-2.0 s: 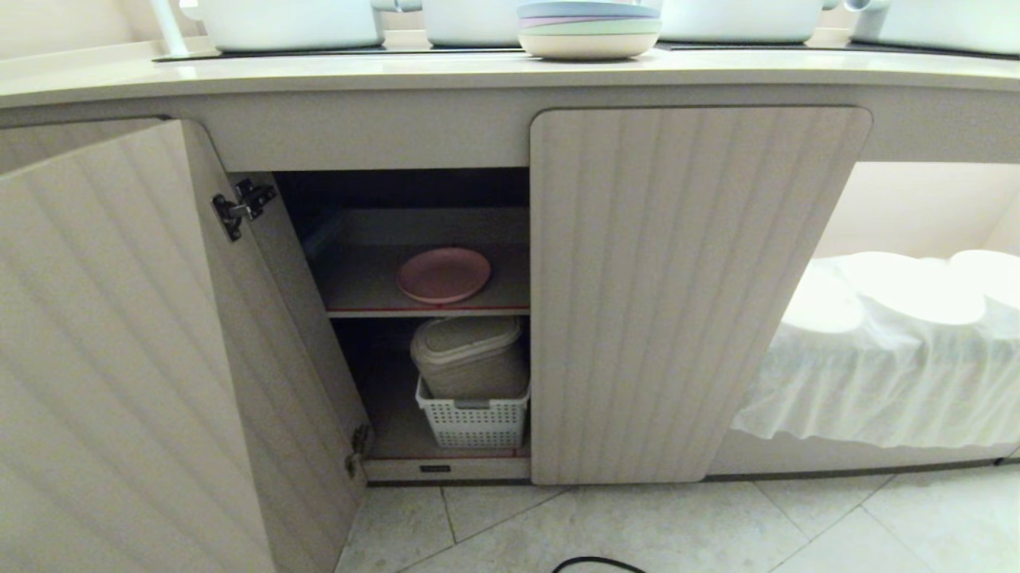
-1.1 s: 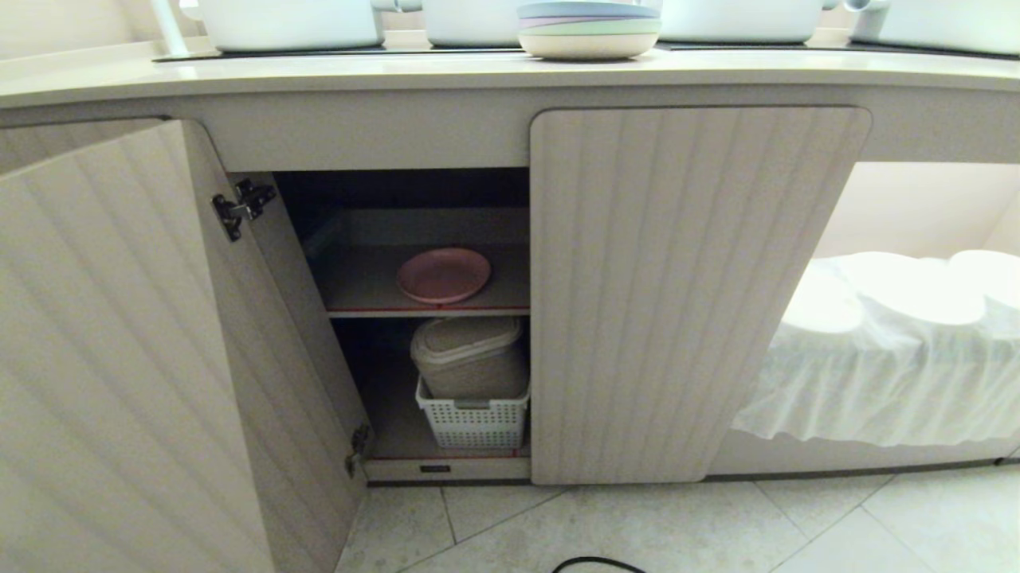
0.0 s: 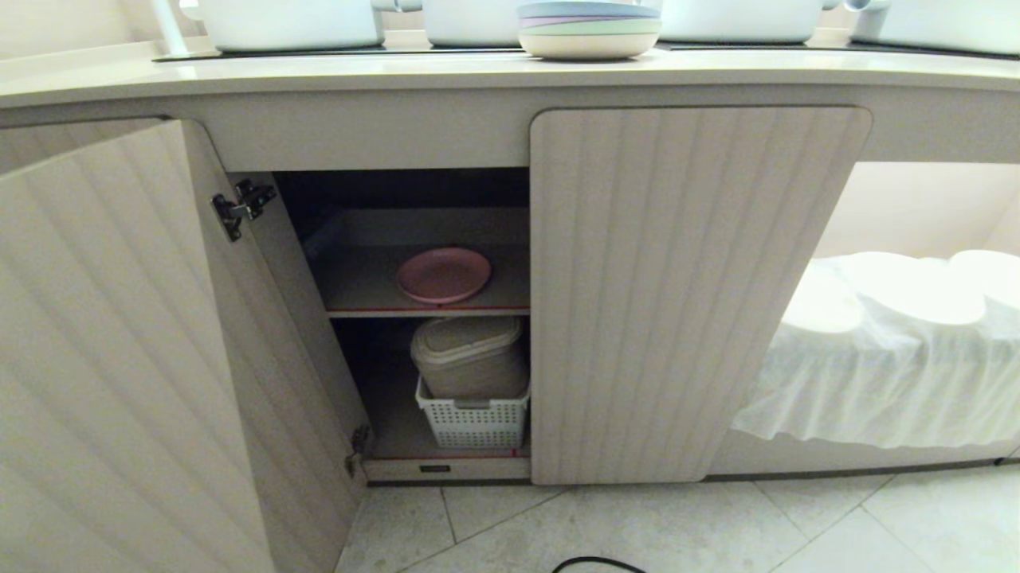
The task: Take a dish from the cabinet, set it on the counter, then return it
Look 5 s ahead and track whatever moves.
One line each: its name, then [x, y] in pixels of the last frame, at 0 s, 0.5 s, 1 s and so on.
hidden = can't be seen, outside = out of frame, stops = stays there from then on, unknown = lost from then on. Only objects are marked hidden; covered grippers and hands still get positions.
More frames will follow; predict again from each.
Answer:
pink plate: [445, 275] [445, 275] [445, 275] [445, 275] [442, 283] [433, 314] [425, 342] [424, 347] [411, 348] [383, 349] [376, 350]

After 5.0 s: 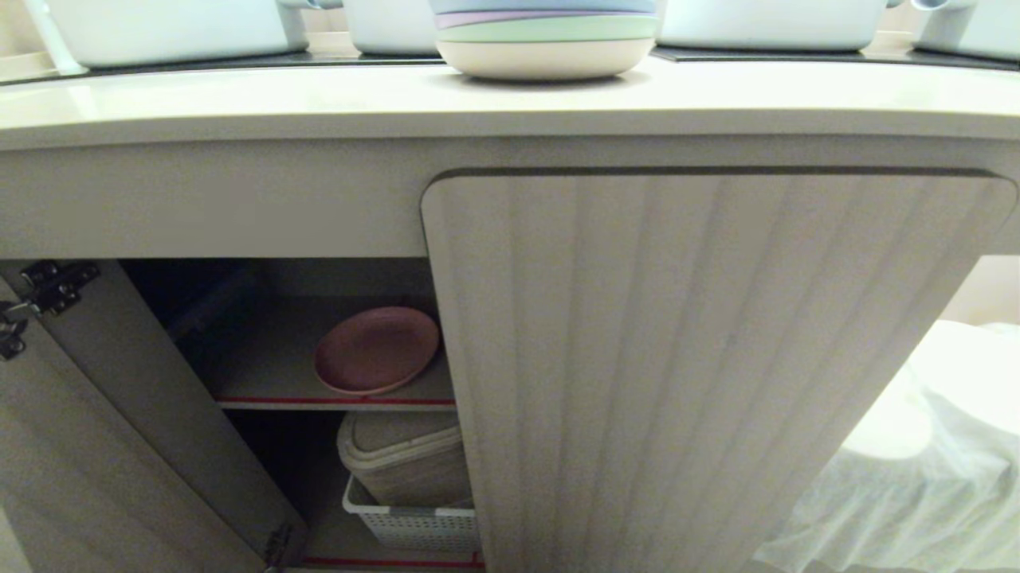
robot's left gripper: outside outside outside outside outside outside outside outside outside [241, 475] [260, 488]

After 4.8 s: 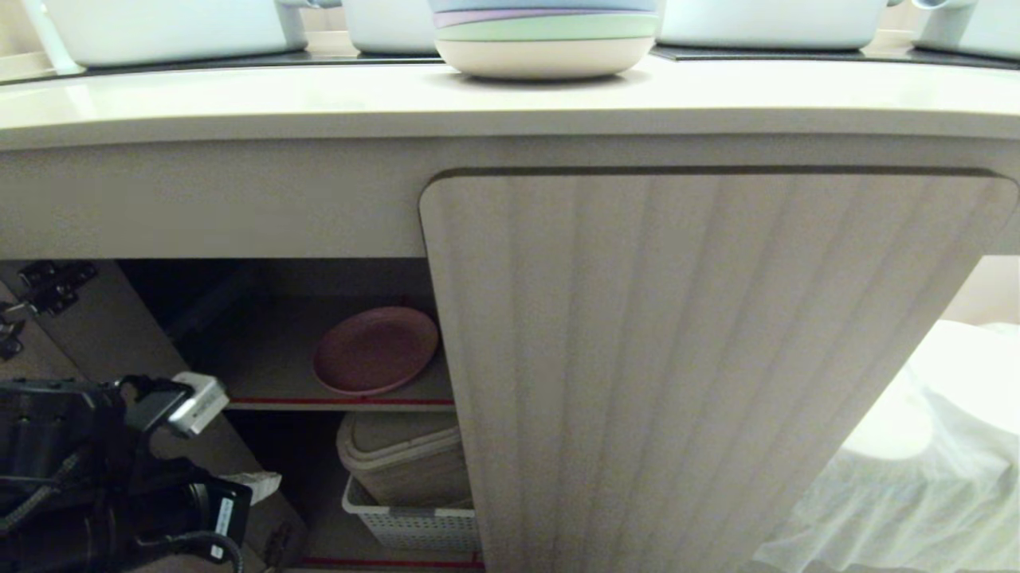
robot's left gripper: [255, 486] [266, 492] [274, 489] [291, 461] [308, 425] [308, 412] [314, 407] [317, 401] [320, 391] [323, 384] [323, 382]

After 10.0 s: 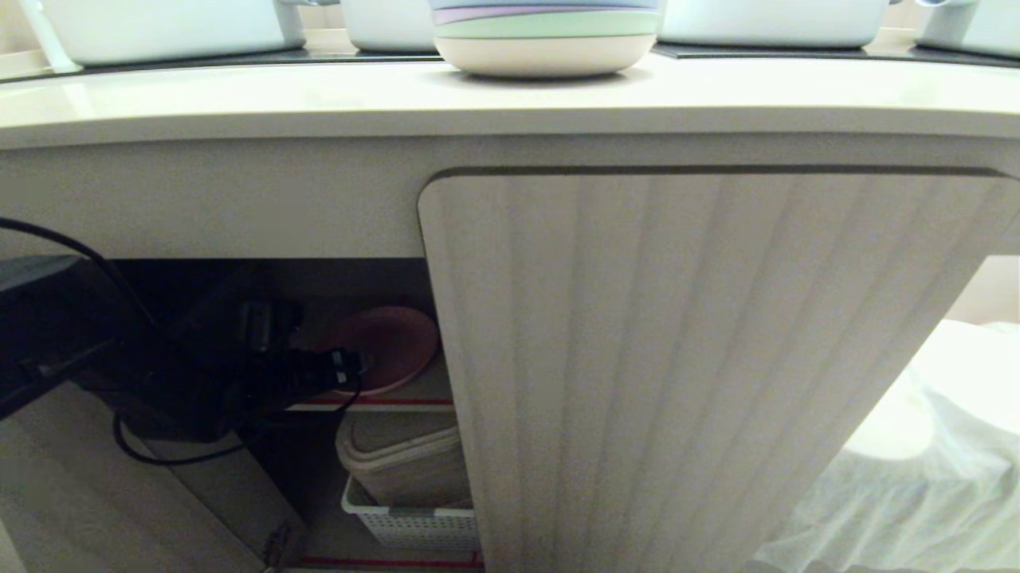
pink plate: [376, 350] [376, 350] [376, 350] [376, 350] [377, 350] [388, 354] [397, 358] [396, 364] [391, 376] [385, 390] [383, 404]
robot's left gripper: [336, 373] [336, 374] [337, 376] [337, 377] [338, 378] [339, 379] [338, 379] [334, 384] [326, 388] [318, 393] [312, 409]

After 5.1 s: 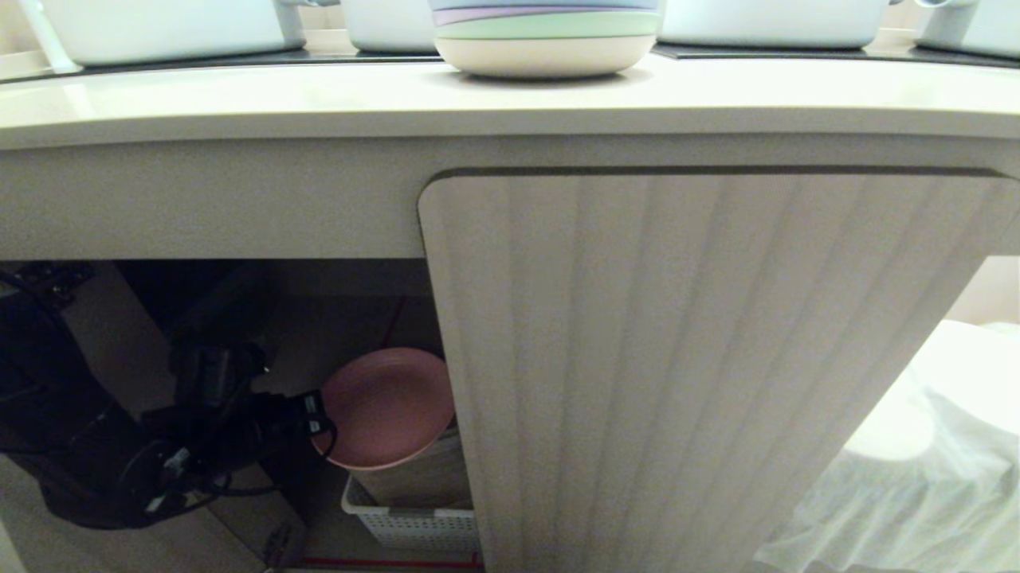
pink plate: [382, 407] [381, 415] [380, 423] [379, 430] [379, 430] [380, 429] [378, 431] [374, 446] [365, 454] [360, 470] [354, 487]
robot's left gripper: [310, 414] [308, 418] [305, 431] [302, 438] [301, 439] [302, 437] [299, 443] [290, 458] [278, 463] [264, 474] [255, 492]

